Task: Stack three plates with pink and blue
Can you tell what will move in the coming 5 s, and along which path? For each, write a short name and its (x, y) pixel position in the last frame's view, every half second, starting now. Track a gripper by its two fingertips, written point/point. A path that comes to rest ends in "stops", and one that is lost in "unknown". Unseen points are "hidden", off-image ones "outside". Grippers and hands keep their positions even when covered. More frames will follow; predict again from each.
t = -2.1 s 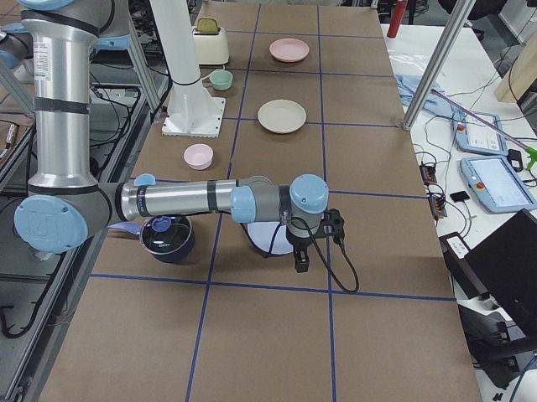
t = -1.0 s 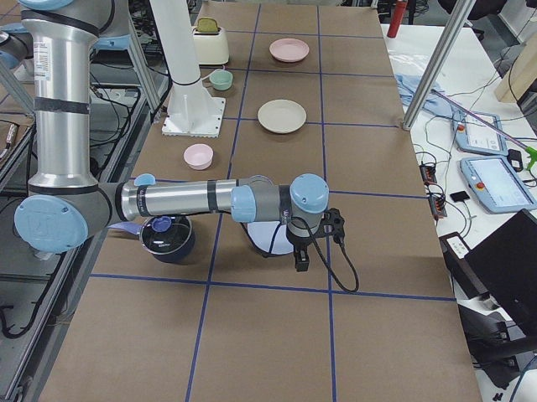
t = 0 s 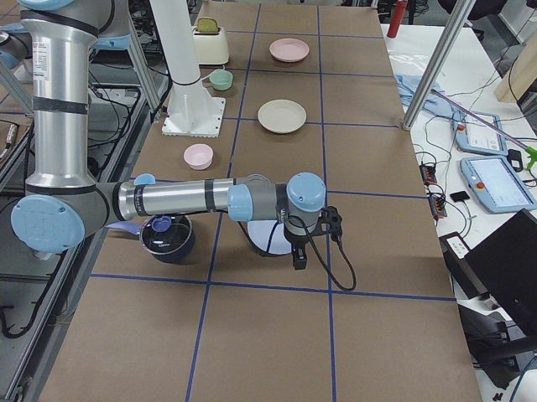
pink plate: (289, 49) (289, 49) (289, 49) (289, 49) (289, 49) (285, 50) (285, 51) (291, 50) (292, 61) (289, 79) (287, 96)
robot's left gripper: outside/(301, 5) (301, 11)/(298, 17) (297, 25)/(294, 30) (294, 34)/(291, 40) (291, 40)/(287, 45) (287, 44)/(287, 45) (284, 45)/(284, 45) (289, 43)/(289, 43) (289, 57)/(290, 57) (283, 83)/(283, 83) (282, 93)/(282, 93)
robot's right gripper: (292, 236)/(297, 264) (292, 236)/(297, 264) (292, 236)/(296, 264) (291, 237)/(296, 265) (291, 237)/(296, 265) (291, 237)/(295, 265) (292, 236)/(296, 263) (292, 234)/(297, 261) (289, 227)/(297, 253) stops

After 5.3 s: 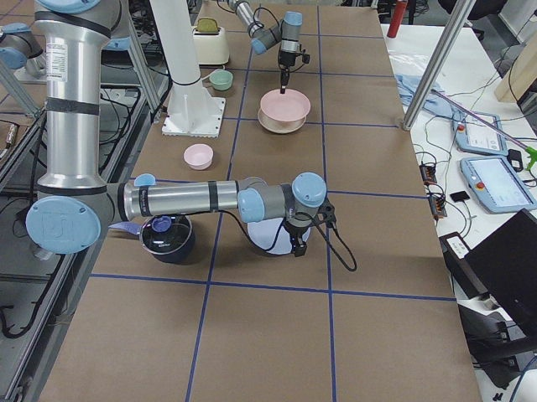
blue plate: (279, 227) (279, 227) (279, 227) (279, 227) (279, 227) (279, 227) (280, 226) (282, 224) (285, 201) (288, 165) (291, 128)
robot's left gripper: (281, 95)/(281, 95) (276, 98)/(276, 100) (279, 87)/(280, 89) (282, 83)/(283, 85) (282, 82)/(284, 84) (283, 81)/(284, 83) (283, 81)/(284, 82) (283, 81)/(284, 82) (283, 79)/(284, 80) (280, 70)/(281, 72) (288, 61)/(288, 63)
robot's right gripper: (286, 226)/(294, 251) (285, 228)/(293, 253) (286, 238)/(294, 264) (287, 239)/(289, 265) (283, 238)/(286, 263) (287, 237)/(290, 262) (287, 238)/(290, 261) (287, 250)/(287, 254) (292, 236)/(292, 238) (297, 189)/(297, 191) (287, 147)/(287, 148)

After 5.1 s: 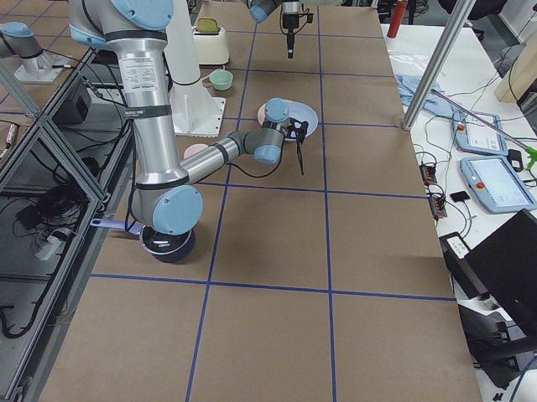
blue plate: (292, 120) (286, 112) (280, 105) (281, 109) (282, 114) stops
robot's left gripper: (290, 59)/(289, 61) (292, 57)/(291, 59) (292, 57)/(291, 59) (292, 57)/(291, 59) (295, 52)/(293, 55) (303, 30)/(298, 34) (309, 4)/(302, 11) outside outside outside outside
robot's right gripper: (283, 141)/(283, 143) (273, 128)/(273, 129) (272, 121)/(271, 123) (274, 117)/(270, 129) (285, 131)/(279, 150) (292, 184)/(291, 206) (291, 225)/(292, 251) (286, 233)/(286, 261) (285, 234)/(284, 263) (292, 223)/(293, 251) (300, 213)/(302, 241)

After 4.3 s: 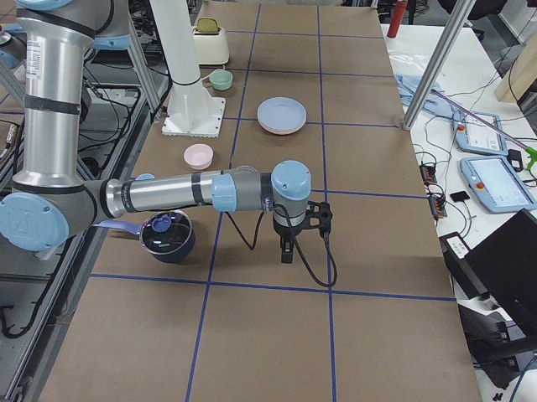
robot's right gripper: (287, 230)/(287, 258) (298, 215)/(300, 242) (298, 214)/(300, 241) (297, 208)/(300, 235) (296, 203)/(299, 229) (289, 199)/(292, 225) stops

